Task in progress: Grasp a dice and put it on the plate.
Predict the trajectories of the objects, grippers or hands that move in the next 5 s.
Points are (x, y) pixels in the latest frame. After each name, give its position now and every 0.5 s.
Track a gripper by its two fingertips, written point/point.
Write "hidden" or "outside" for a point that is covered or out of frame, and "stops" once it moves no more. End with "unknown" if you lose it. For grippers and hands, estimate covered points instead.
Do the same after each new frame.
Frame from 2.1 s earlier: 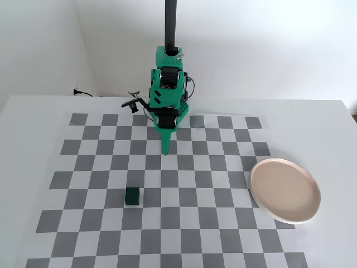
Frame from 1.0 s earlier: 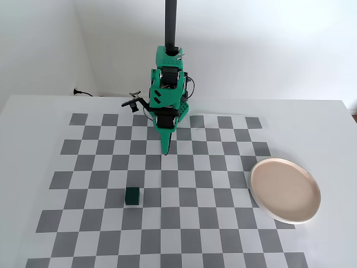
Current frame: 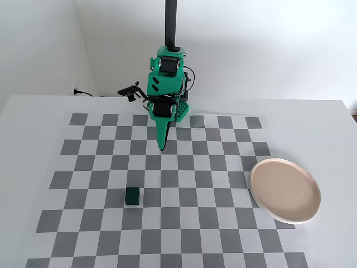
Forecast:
gripper: (160, 151)/(160, 151) (154, 151)/(154, 151) (133, 167)/(133, 167) (133, 176)/(133, 176) (129, 192)/(146, 196) (129, 196)/(162, 204) (120, 200)/(152, 209) (123, 201)/(154, 208) (118, 202)/(147, 210) (118, 203)/(130, 207) (121, 201)/(132, 203)

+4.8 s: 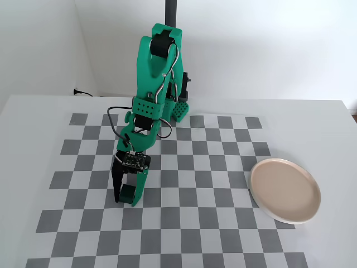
dark green cube: (127, 194) (142, 186) (181, 169) (211, 155) (240, 151) (267, 162) (291, 174) (305, 180) (308, 180) stops
gripper: (119, 202)/(130, 204) (133, 198)/(145, 200) (176, 182)/(188, 181) (209, 164)/(220, 161) (245, 162)/(255, 156) (277, 174)/(285, 167) (290, 184)/(302, 169) (284, 178)/(299, 162) (261, 137)/(262, 137) (210, 135)/(210, 135) (183, 153)/(183, 153)

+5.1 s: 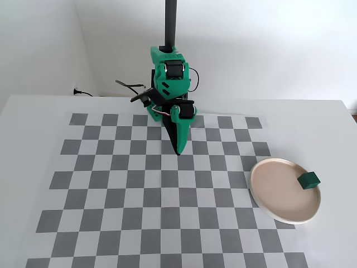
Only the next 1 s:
gripper: (178, 156)/(178, 156) (165, 161)/(165, 161) (165, 161)/(165, 161)

